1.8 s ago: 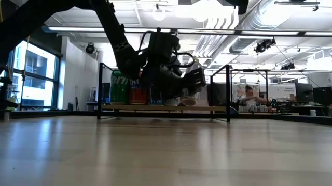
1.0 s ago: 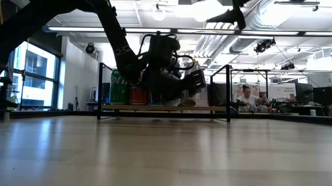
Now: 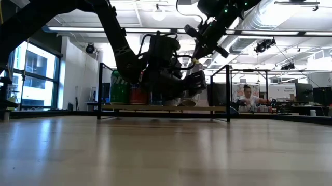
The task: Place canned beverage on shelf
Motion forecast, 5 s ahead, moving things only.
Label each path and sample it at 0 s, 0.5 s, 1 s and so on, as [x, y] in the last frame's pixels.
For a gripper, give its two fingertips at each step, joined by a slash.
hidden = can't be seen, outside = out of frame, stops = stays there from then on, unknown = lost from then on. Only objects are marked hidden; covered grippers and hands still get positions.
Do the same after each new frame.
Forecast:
tall white Celsius can: [192, 84] [192, 84] [191, 84] [190, 84] [189, 85] [187, 84] [184, 83] [183, 83] [186, 82] stops
robot's left gripper: [184, 96]/[194, 94] [184, 97]/[194, 94] [184, 96]/[194, 94] [184, 96]/[194, 94] [182, 99]/[196, 96] [181, 98]/[197, 94] [180, 98]/[196, 94] [180, 96]/[196, 91] [180, 90]/[197, 87] [180, 77]/[197, 75] [178, 68]/[195, 66]
robot's right gripper: [192, 61]/[192, 61] [192, 64]/[192, 64] [191, 65]/[191, 65] [191, 65]/[191, 65] [191, 66]/[191, 66] [189, 65]/[189, 65] [182, 59]/[182, 59] [180, 57]/[180, 57] [178, 45]/[178, 45] [176, 35]/[176, 35] [175, 28]/[175, 28]

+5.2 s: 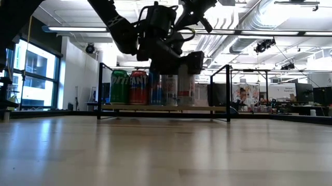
robot's left gripper: [180, 72]/[196, 70] [186, 74]/[202, 71] [176, 76]/[192, 73] [177, 76]/[193, 74] [179, 77]/[195, 76] [180, 77]/[197, 76] [171, 73]/[190, 72] [168, 68]/[187, 64] [139, 50]/[151, 32] outside outside
robot's right gripper: [175, 28]/[175, 28] [178, 32]/[178, 32] [178, 32]/[178, 32] [178, 32]/[178, 32] [178, 32]/[178, 32] [178, 32]/[178, 32] [178, 31]/[178, 31] [177, 29]/[177, 29] [182, 22]/[182, 22] [191, 6]/[191, 6] outside

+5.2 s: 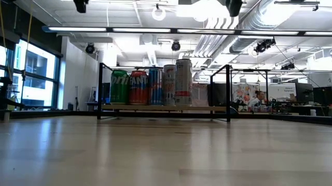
robot's right gripper: outside outside outside outside outside [199, 72]/[199, 72] [201, 81]/[201, 81] [199, 83]/[199, 83] [190, 84]/[190, 84] [184, 77]/[184, 77] [194, 31]/[194, 31]

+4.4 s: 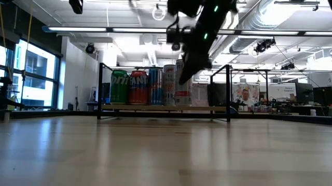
tall white Celsius can: [184, 83] [184, 83] [184, 83] [184, 83] [184, 83] [184, 83] [184, 83] [185, 81] [187, 77] [188, 77] [189, 81]
robot's right gripper: [181, 84]/[181, 84] [193, 32]/[193, 32] [188, 40]/[192, 45] [183, 38]/[194, 53] [176, 52]/[188, 61] [177, 61]/[189, 69] [179, 66]/[190, 72] [180, 67]/[189, 72] [182, 60]/[193, 64] [186, 60]/[199, 62] [186, 66]/[200, 68]

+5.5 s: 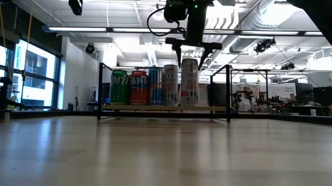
tall white Celsius can: [189, 82] [190, 82] [191, 83] [191, 83] [191, 83] [191, 83] [191, 83] [191, 83] [190, 83] [185, 80] [181, 77]
robot's right gripper: [181, 68]/[198, 71] [183, 63]/[199, 65] [182, 36]/[194, 42] [191, 36]/[192, 41] [190, 51]/[189, 56] [192, 56]/[190, 61] [193, 57]/[190, 62] [193, 64]/[191, 69] [191, 65]/[190, 69] [185, 60]/[187, 64] [178, 58]/[183, 63]

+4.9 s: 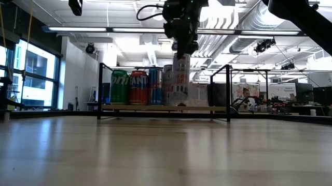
robot's right gripper: [181, 59]/[184, 64] [178, 59]/[184, 64] [177, 65]/[185, 70] [176, 65]/[183, 69] [170, 64]/[177, 68] [169, 62]/[178, 69] [170, 60]/[180, 67] [185, 32]/[193, 41] [196, 6]/[200, 18] [205, 21]/[214, 39] [199, 26]/[205, 44]

